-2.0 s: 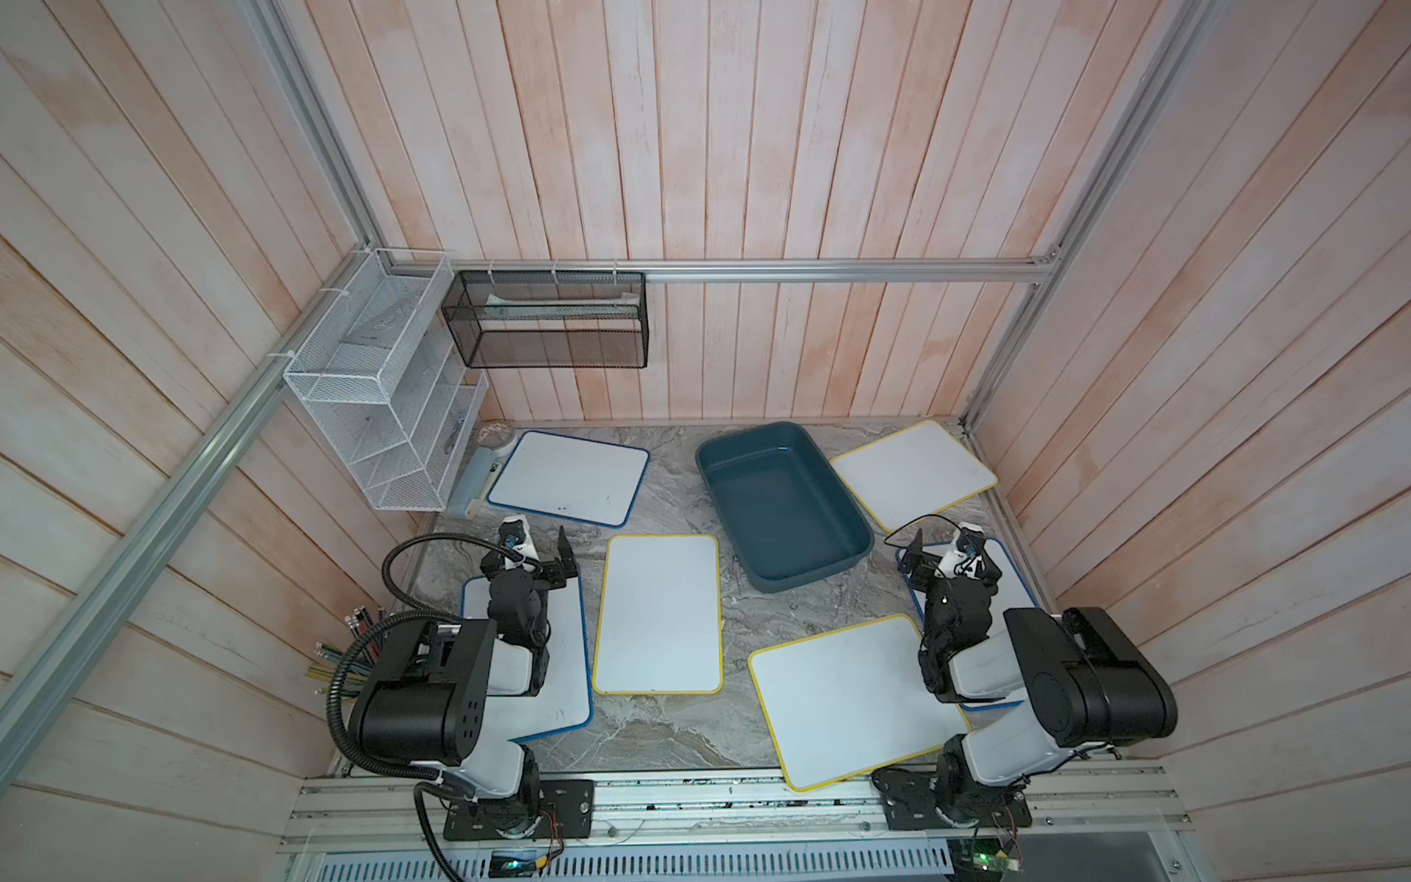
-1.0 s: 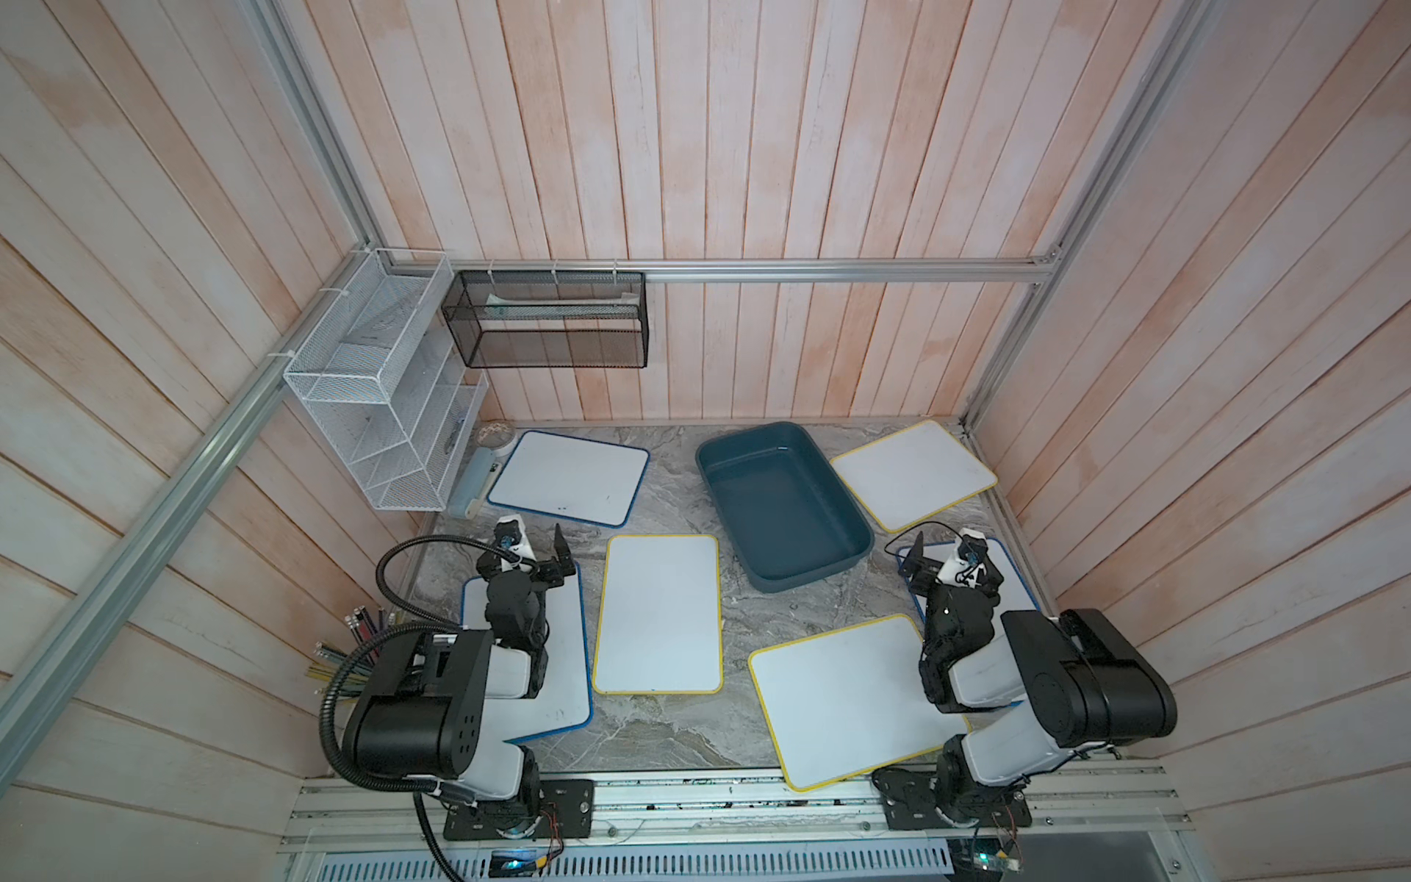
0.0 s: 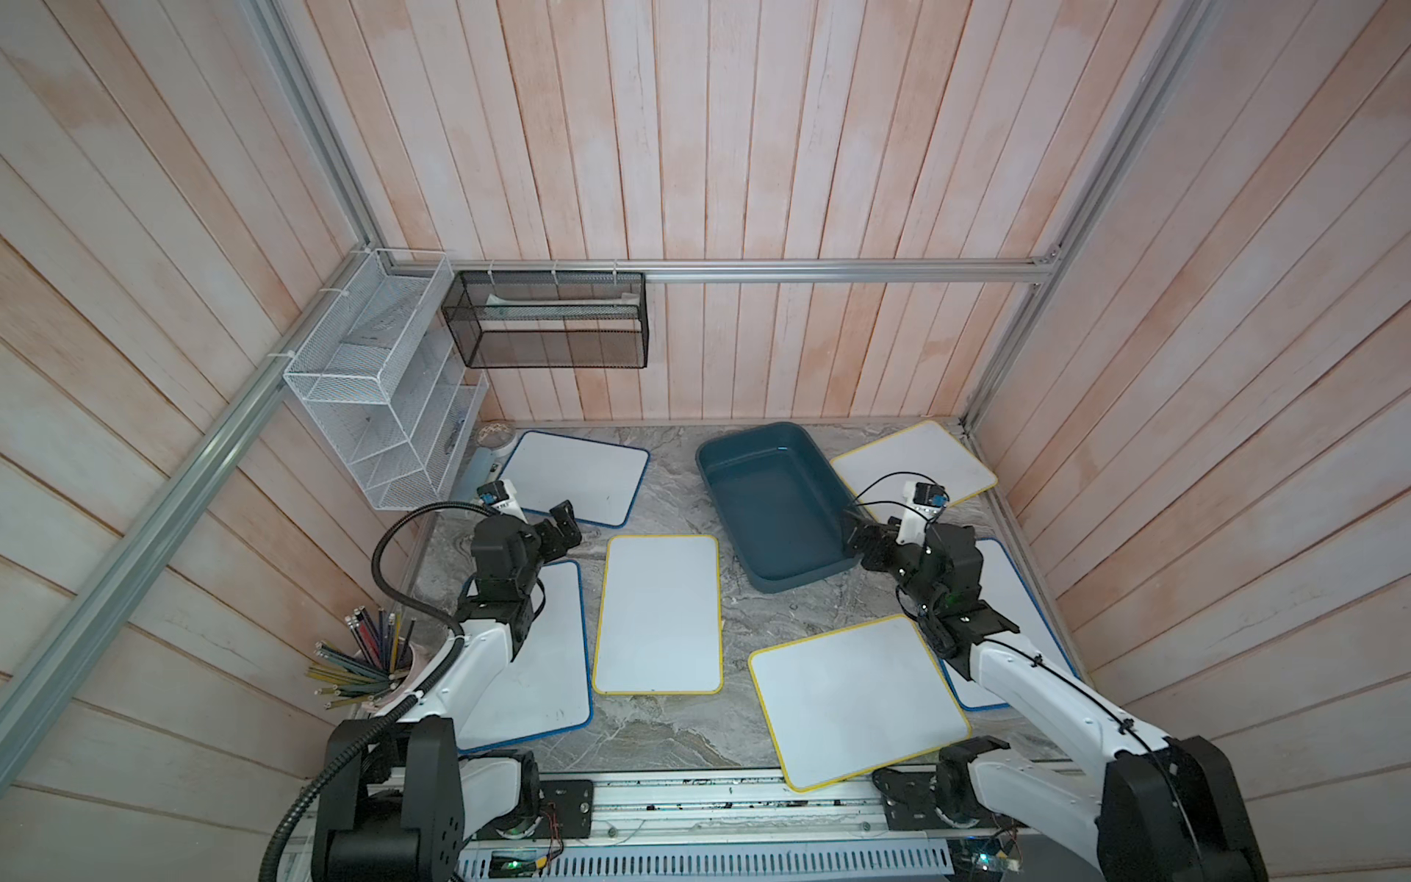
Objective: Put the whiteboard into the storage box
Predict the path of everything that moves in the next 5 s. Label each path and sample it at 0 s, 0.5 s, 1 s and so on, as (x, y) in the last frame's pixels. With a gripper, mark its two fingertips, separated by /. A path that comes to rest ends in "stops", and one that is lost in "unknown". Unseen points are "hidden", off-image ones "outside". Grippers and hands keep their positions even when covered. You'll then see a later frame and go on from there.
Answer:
robot's left gripper: (521, 523)/(568, 504) (567, 566)/(610, 545) (597, 598)/(639, 577) (601, 626)/(644, 603) (606, 624)/(651, 606) (591, 629)/(638, 611) (598, 627)/(644, 609) stops
robot's right gripper: (842, 513)/(887, 519) (724, 580)/(760, 588) (709, 600)/(747, 616) (683, 633)/(732, 637) (679, 632)/(727, 635) (672, 632)/(720, 633) (671, 624)/(717, 627) (659, 608)/(700, 613) (682, 624)/(727, 629) (682, 636)/(727, 641) (685, 629)/(722, 642)

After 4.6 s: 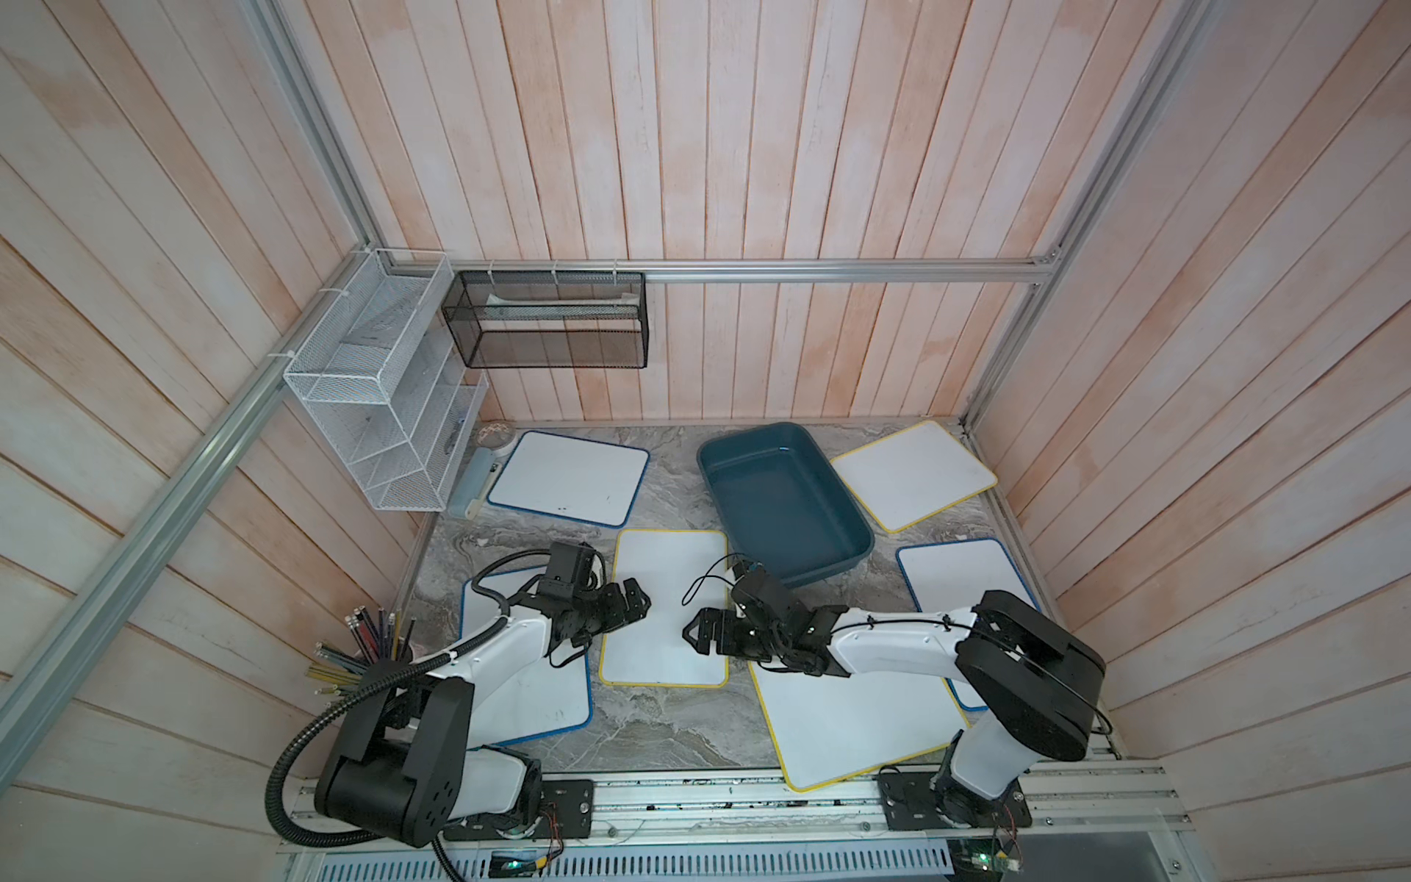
robot's left gripper: (606, 626)/(650, 606) (605, 622)/(647, 602) (604, 620)/(646, 600) (618, 623)/(657, 604) (619, 631)/(658, 609) (608, 611)/(648, 585) (597, 586)/(633, 559) (596, 585)/(632, 558) (595, 577)/(632, 552) (595, 574)/(632, 550) (623, 579)/(658, 556)
robot's right gripper: (684, 633)/(726, 640) (685, 631)/(721, 644) (682, 634)/(719, 648) (654, 597)/(682, 609) (669, 587)/(703, 596) (707, 624)/(753, 630) (670, 587)/(711, 594) (672, 572)/(707, 584) (670, 570)/(704, 586) (660, 521)/(685, 534) (657, 525)/(686, 534)

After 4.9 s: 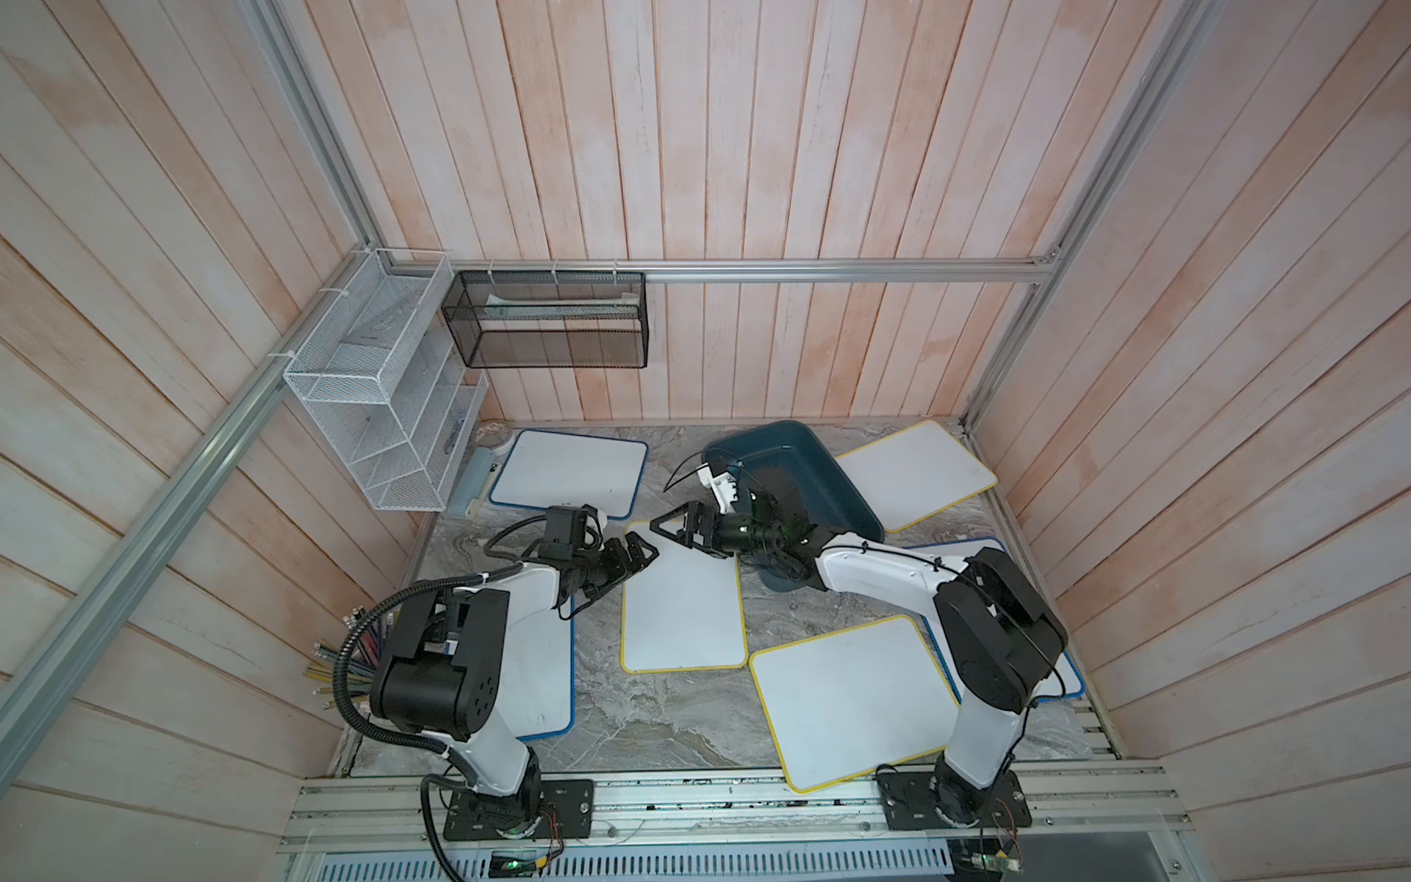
yellow-framed whiteboard: (681, 593) (681, 593) (681, 593) (677, 591) (664, 591) (653, 587) (666, 574) (684, 576) (687, 577) (681, 576) (672, 574)
robot's right gripper: (651, 525)/(676, 535) (687, 580)/(732, 581) (697, 592)/(744, 592) (689, 579)/(730, 587) (685, 576)/(719, 591) (679, 573)/(709, 591) (669, 522)/(688, 535) (673, 526)/(697, 538) (710, 581)/(755, 584) (698, 582)/(739, 589) (694, 573)/(724, 590)

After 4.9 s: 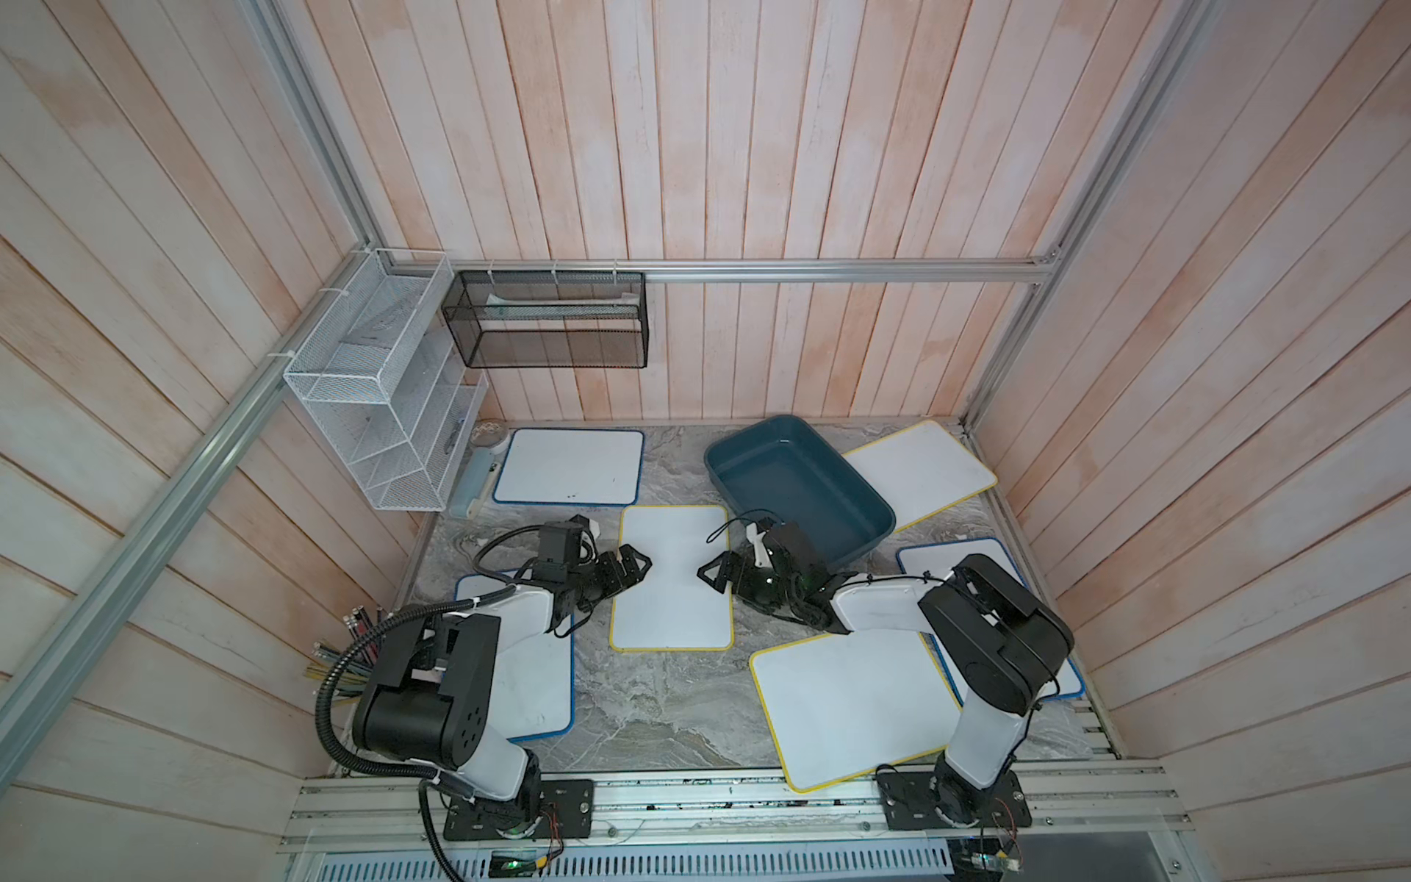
yellow-framed whiteboard: (672, 576) (671, 567) (675, 560) (684, 560) (682, 560) (676, 563) (668, 568) (659, 573) (662, 570) (664, 564) (668, 544)
robot's left gripper: (615, 590)/(651, 569) (599, 579)/(638, 559) (622, 584)/(658, 565) (621, 590)/(658, 569) (619, 593)/(657, 569) (623, 591)/(659, 568) (615, 597)/(651, 570) (615, 617)/(650, 584) (617, 621)/(652, 585) (617, 601)/(651, 566) (616, 574)/(647, 540)
robot's right gripper: (697, 572)/(728, 589) (683, 558)/(706, 576) (653, 546)/(662, 557) (675, 546)/(702, 556) (717, 584)/(759, 590) (702, 572)/(736, 582) (697, 569)/(726, 584) (694, 563)/(721, 578) (694, 562)/(720, 577) (699, 559)/(724, 576) (702, 554)/(723, 571)

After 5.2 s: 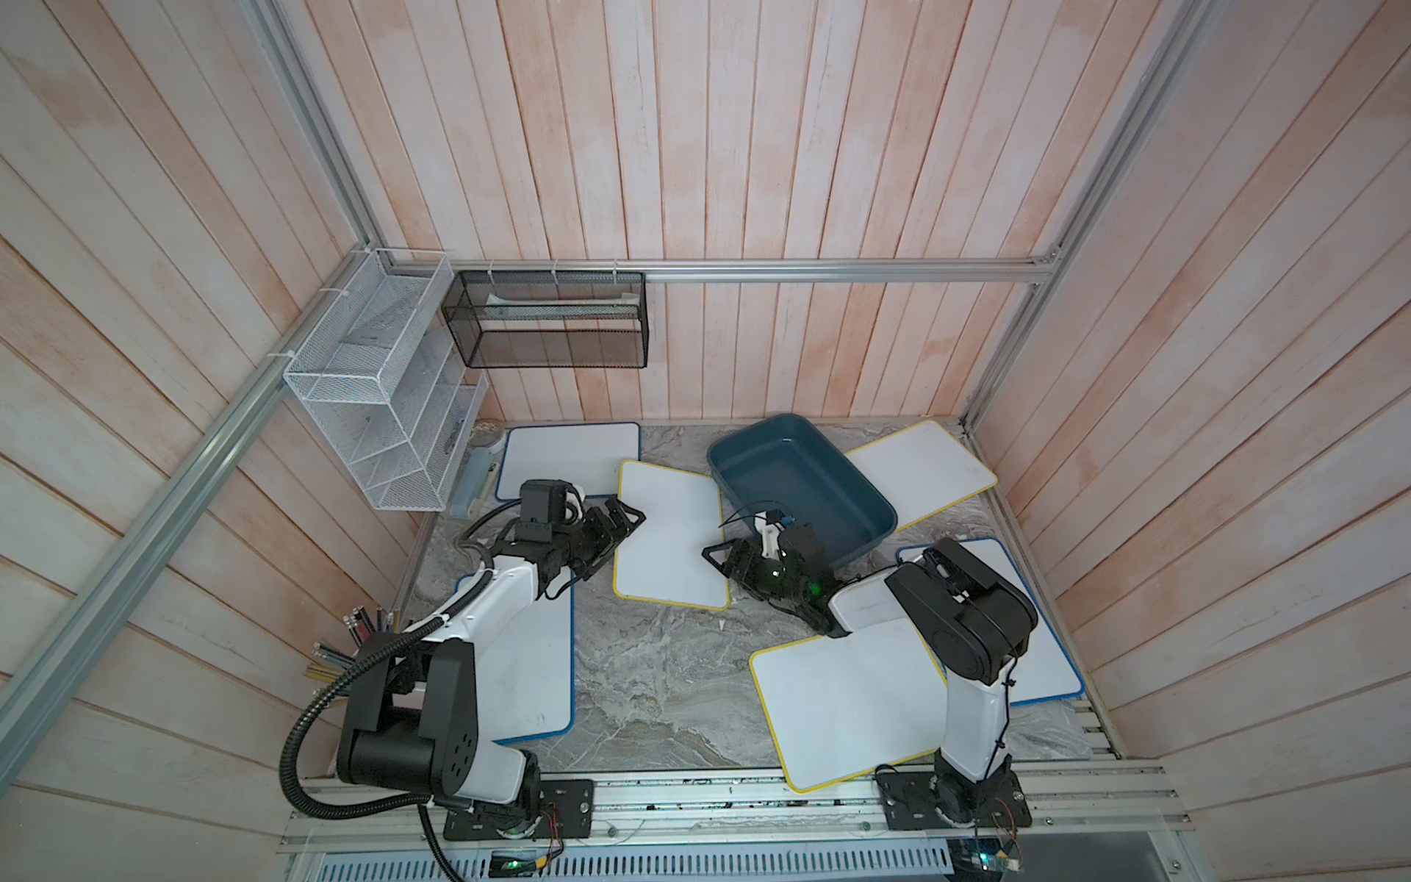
yellow-framed whiteboard: (670, 534) (686, 523) (698, 517) (703, 518) (702, 517) (689, 516) (670, 516) (664, 520) stops
teal storage box: (802, 492) (818, 493) (830, 494) stops
robot's left gripper: (618, 551)/(647, 518) (651, 497)/(672, 473) (658, 500)/(676, 477) (672, 556)/(689, 523) (672, 529)/(683, 516) (658, 517)/(665, 513) (638, 523)/(642, 521) (628, 529)/(630, 528) (614, 548)/(615, 546) stops
robot's right gripper: (701, 554)/(723, 571) (673, 588)/(691, 605) (669, 591)/(684, 607) (668, 580)/(682, 596) (670, 580)/(684, 594) (671, 582)/(686, 597) (672, 583)/(687, 597) (670, 574)/(690, 587) (676, 569)/(703, 580) (688, 561)/(716, 573) (699, 548)/(705, 555)

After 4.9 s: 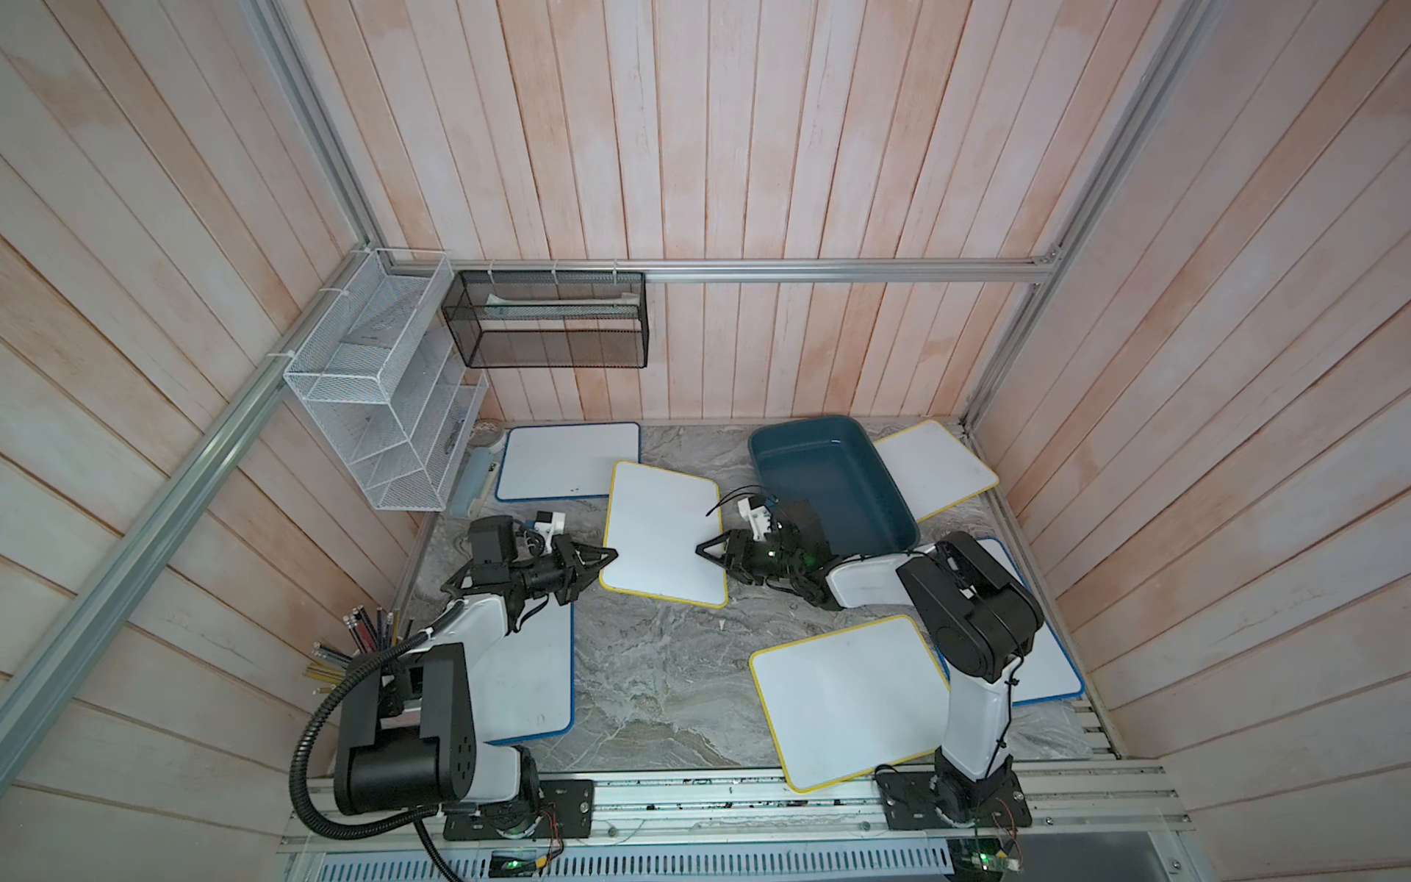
yellow-framed whiteboard: (664, 534) (664, 520) (694, 503) (757, 482) (854, 459) (862, 475) (830, 494) (790, 499) (769, 495) (763, 502) (758, 509)
teal storage box: (831, 494) (831, 494) (831, 494) (831, 494) (831, 494) (831, 494) (820, 500) (795, 506) (775, 505) (769, 505) (763, 505)
robot's left gripper: (616, 556)/(617, 554) (612, 555)/(612, 553) (611, 549)/(617, 534) (604, 538)/(612, 522) (602, 540)/(611, 525) (604, 544)/(613, 528) (624, 549)/(634, 534) stops
robot's right gripper: (696, 550)/(707, 559) (706, 527)/(706, 529) (718, 516)/(718, 517) (813, 481)/(813, 482) (900, 466)/(901, 467) (904, 483)/(905, 484) (860, 499)/(861, 500) (823, 500)/(824, 501) (798, 485)/(803, 488) (781, 482)/(787, 485) (799, 454)/(817, 459)

